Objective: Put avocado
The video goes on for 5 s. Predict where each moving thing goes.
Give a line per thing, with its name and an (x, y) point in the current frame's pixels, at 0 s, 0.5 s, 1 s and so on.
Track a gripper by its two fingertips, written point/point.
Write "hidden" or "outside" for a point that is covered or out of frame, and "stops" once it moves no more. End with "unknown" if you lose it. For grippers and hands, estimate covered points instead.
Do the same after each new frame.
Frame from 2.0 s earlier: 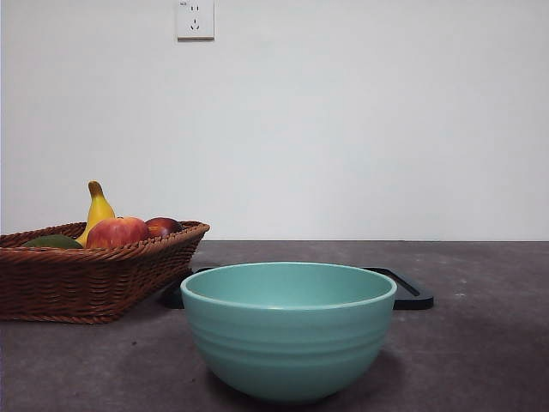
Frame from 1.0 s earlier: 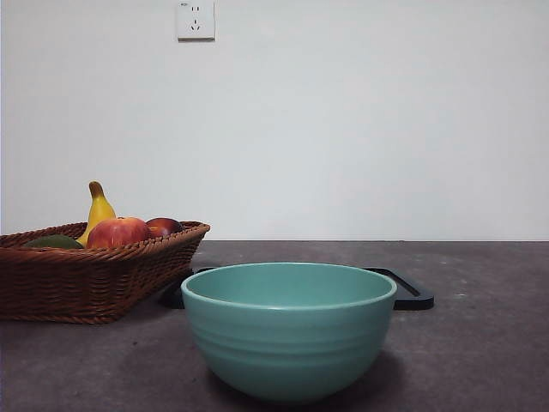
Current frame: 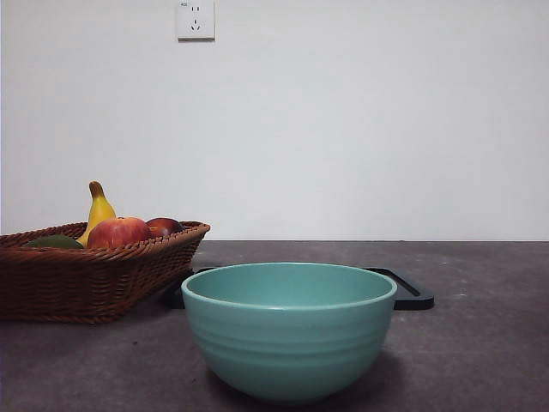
green avocado: (53, 256) (53, 256) (53, 256) (53, 256) (53, 256) (51, 257) (59, 228) (138, 107) (221, 118) (288, 239) (287, 298)
left gripper: outside (0, 47)/(4, 37) (0, 124)/(49, 117) (21, 207)/(82, 202) (29, 253)/(87, 250) (32, 270)/(80, 268) (43, 239)/(96, 242) (123, 119)/(180, 115) (206, 136)/(273, 130) (271, 254)/(341, 260) (271, 313)/(339, 318)

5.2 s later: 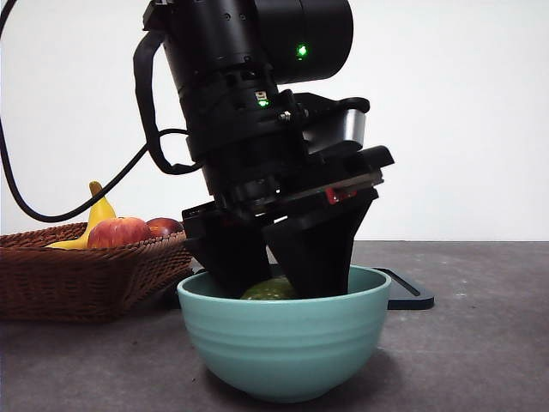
green avocado: (287, 319) (293, 319) (293, 319) (293, 319) (293, 319) (293, 319) (292, 318) (271, 247) (270, 210) (289, 240) (287, 257)
teal bowl: (284, 330) (287, 331) (287, 331) (287, 331) (287, 331) (287, 331) (287, 330) (268, 253) (266, 213) (287, 244) (287, 260)
left gripper: (271, 335)/(338, 339) (277, 221)/(338, 213) (145, 70)/(191, 46) (0, 62)/(45, 44) outside outside outside outside outside outside outside
right gripper: outside outside outside (498, 63)/(526, 122) (385, 154)/(432, 192) (332, 254)/(375, 262) (330, 287)/(355, 283) (318, 226)/(331, 222) (313, 195)/(322, 194) (323, 229)/(333, 229) (322, 212)/(341, 217)

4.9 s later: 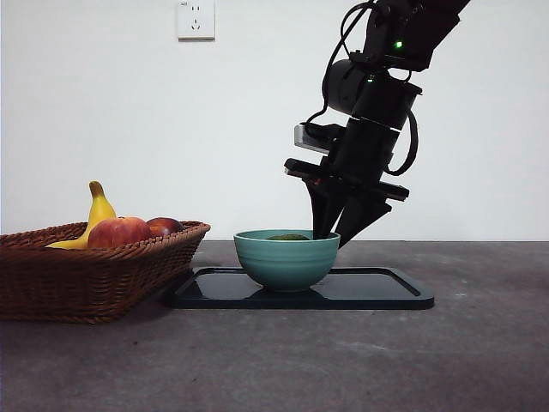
left gripper: outside outside outside outside (0, 26)/(3, 21) (1, 14)/(9, 6) (4, 11)/(14, 4) (9, 10)/(20, 4) outside outside outside
right gripper: (317, 245)/(335, 249) (341, 83)/(362, 91) (388, 14)/(409, 32) (431, 18)/(449, 46) (440, 25)/(452, 41) stops

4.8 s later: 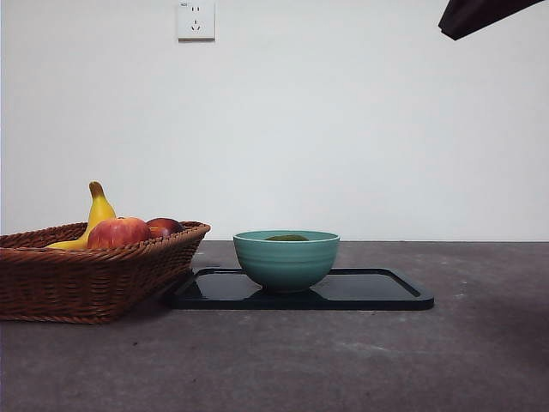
right gripper: (441, 27)/(449, 38) (441, 27)/(449, 38) (441, 27)/(450, 37) (449, 14)/(459, 24) outside outside outside outside outside outside outside

